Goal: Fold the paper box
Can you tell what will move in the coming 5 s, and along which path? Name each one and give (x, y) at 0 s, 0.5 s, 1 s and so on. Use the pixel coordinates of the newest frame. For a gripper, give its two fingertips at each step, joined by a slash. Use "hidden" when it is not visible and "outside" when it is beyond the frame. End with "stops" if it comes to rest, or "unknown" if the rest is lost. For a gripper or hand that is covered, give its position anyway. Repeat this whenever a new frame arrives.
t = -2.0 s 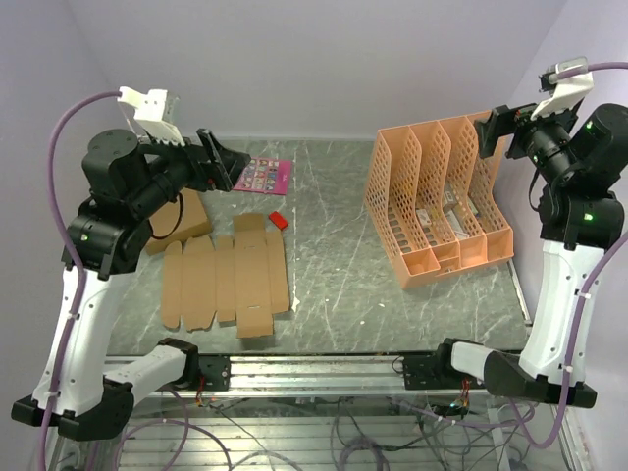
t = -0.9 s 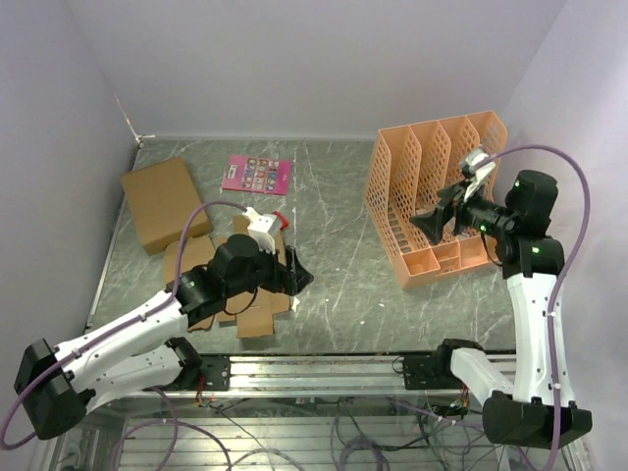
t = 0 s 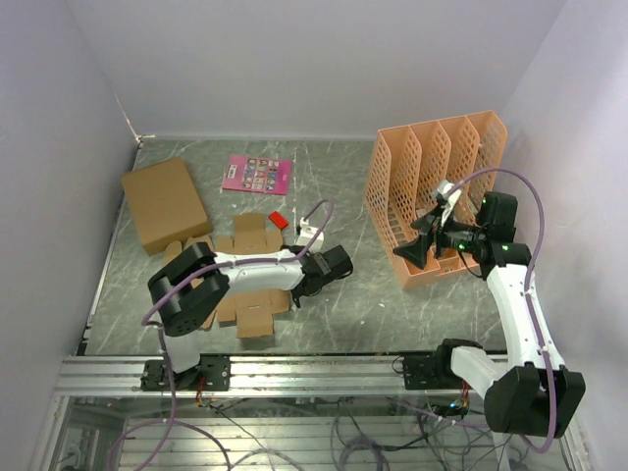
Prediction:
flat brown cardboard box blank: (229, 278) (227, 277) (270, 279) (295, 282) (307, 282) (317, 279) (324, 280) (323, 280) (322, 280) (324, 286) (336, 296)
robot's left gripper: (278, 276)/(297, 279) (281, 282)/(283, 283) (317, 286)/(317, 286) (342, 288)/(342, 288) (348, 280)/(348, 280) (359, 275)/(359, 275) (367, 282)/(367, 282) (377, 281)/(377, 281) (371, 282)/(371, 282) (372, 282)/(372, 282) (358, 289)/(385, 291)
robot's right gripper: (394, 249)/(410, 225) (391, 252)/(406, 228) (385, 259)/(394, 240) (379, 261)/(389, 246) (374, 267)/(386, 247) (372, 268)/(385, 250) (370, 255)/(384, 247) (364, 246)/(384, 235) (367, 256)/(387, 247) (369, 257)/(374, 255) (370, 259)/(371, 259)

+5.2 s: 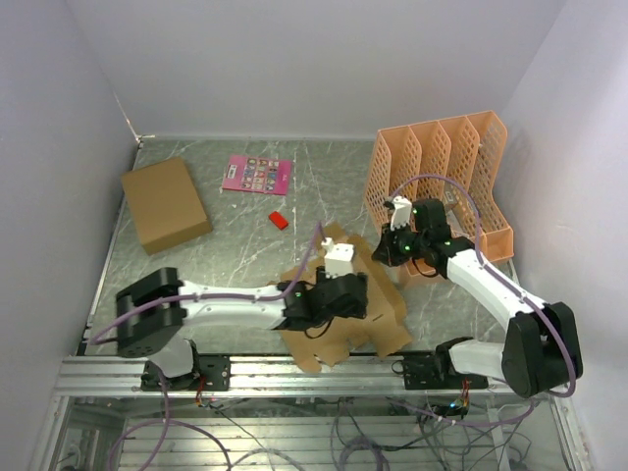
flat brown cardboard box blank: (344, 300) (345, 289) (347, 288) (345, 290) (345, 291) (345, 291) (345, 291) (345, 284) (342, 251) (333, 249) (326, 253)
robot's left gripper: (342, 295)/(367, 300) (276, 255)/(302, 256) (266, 272)/(287, 272) (274, 270)/(290, 270) (276, 267)/(294, 268) (268, 285)/(285, 283) (278, 316)/(295, 312) (304, 308)/(305, 308) (305, 267)/(305, 267) (293, 264)/(293, 264) (286, 257)/(286, 257)
robot's right gripper: (373, 256)/(374, 256) (385, 246)/(386, 246) (386, 246)/(387, 245) (385, 248)/(386, 248) (385, 250)/(386, 249) (385, 250)/(386, 249) (385, 249)/(386, 249) (386, 249)/(386, 249) (387, 244)/(391, 240) (383, 233)/(397, 209) (375, 236)/(382, 211)

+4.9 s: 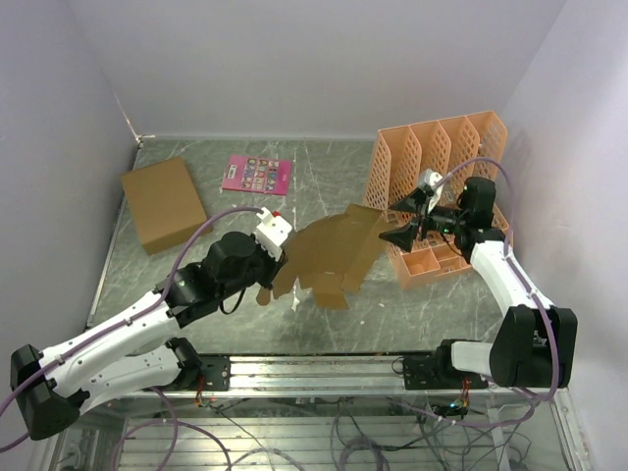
flat brown cardboard box blank: (327, 253) (325, 251) (333, 237) (323, 228) (311, 220) (300, 212) (294, 211) (288, 212) (283, 209) (288, 213) (316, 223)
orange plastic desk organizer: (438, 198) (438, 198) (438, 198) (438, 198) (438, 198) (438, 198) (435, 192) (432, 184) (425, 170) stops
robot's left gripper: (286, 258)/(286, 258) (286, 256)/(286, 256) (270, 248)/(285, 258) (284, 247)/(284, 247) (276, 235)/(276, 235) (262, 237)/(262, 237) (258, 240)/(258, 240) (251, 241)/(251, 241) (246, 241)/(246, 241) (246, 243)/(246, 243) (280, 251)/(280, 251)
robot's right gripper: (379, 234)/(389, 207) (374, 231)/(375, 227) (380, 225)/(381, 225) (381, 228)/(381, 227) (390, 230)/(399, 207) (445, 263)/(446, 262) (448, 290)/(448, 289) (408, 266)/(408, 265) (362, 234)/(362, 233) (384, 230)/(385, 226) (373, 246)/(380, 217)

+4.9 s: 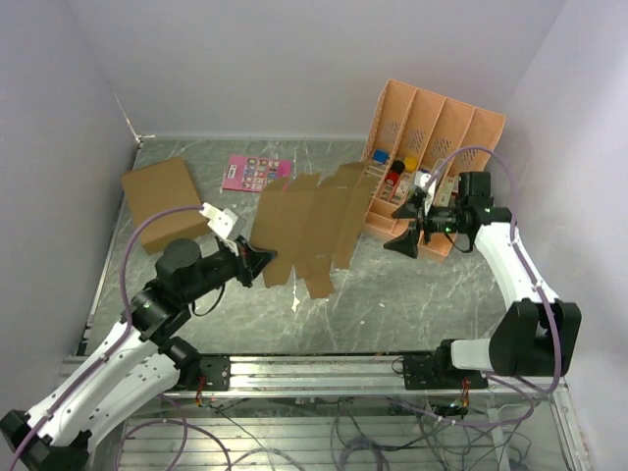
flat brown cardboard box blank: (312, 223) (329, 225) (333, 220) (338, 217) (341, 218) (339, 219) (334, 214) (335, 215) (336, 213) (339, 205) (338, 203)
robot's left gripper: (275, 251)/(275, 251) (286, 250)/(286, 250) (290, 244)/(290, 244) (299, 237)/(299, 237) (305, 237)/(305, 237) (298, 240)/(298, 240) (300, 238)/(300, 238) (298, 240)/(298, 240) (297, 241)/(297, 241) (312, 238)/(312, 238) (307, 233)/(307, 233)
robot's right gripper: (383, 245)/(390, 216) (367, 231)/(377, 209) (372, 216)/(373, 213) (371, 215)/(372, 213) (368, 221)/(371, 218) (367, 235)/(375, 227) (362, 243)/(377, 231) (366, 231)/(376, 216) (369, 213)/(370, 211) (356, 205)/(357, 204) (367, 208)/(368, 208)

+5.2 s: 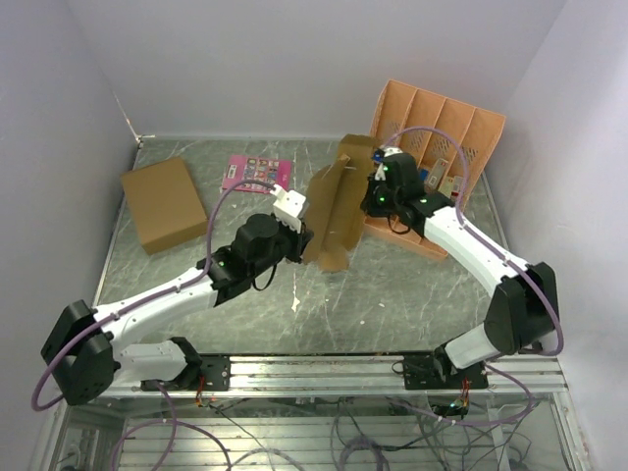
flat brown cardboard box blank: (338, 203) (329, 210) (327, 215) (328, 214) (329, 213) (331, 212) (334, 213) (333, 221) (335, 227) (334, 230) (333, 233)
robot's left gripper: (313, 234)/(313, 234) (308, 240)/(308, 240) (298, 246)/(298, 246) (294, 243)/(294, 243) (301, 240)/(301, 240) (299, 241)/(299, 241) (293, 226)/(293, 226) (291, 235)/(291, 235) (294, 237)/(294, 237) stops
robot's right gripper: (361, 206)/(362, 206) (351, 215)/(353, 215) (360, 220)/(361, 219) (366, 221)/(367, 220) (368, 220)/(368, 219) (371, 222)/(372, 221) (374, 239)/(382, 228) (388, 249)/(390, 210) (366, 212)/(367, 183) (357, 202)/(357, 199) (349, 211)/(352, 203)

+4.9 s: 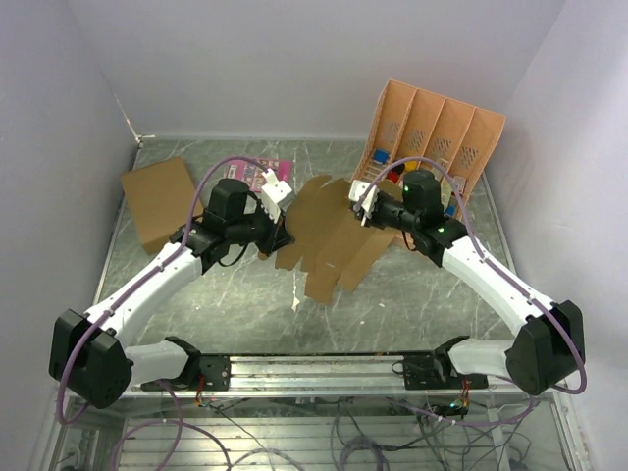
robot's right gripper: (350, 209)/(352, 202) (346, 226)/(349, 212) (380, 204)/(380, 187) (368, 185)/(368, 178) (363, 210)/(361, 197) (357, 214)/(355, 206) (357, 219)/(354, 210) (428, 178)/(438, 155) (425, 199)/(427, 196) (407, 209)/(408, 204) (401, 220)/(402, 212)

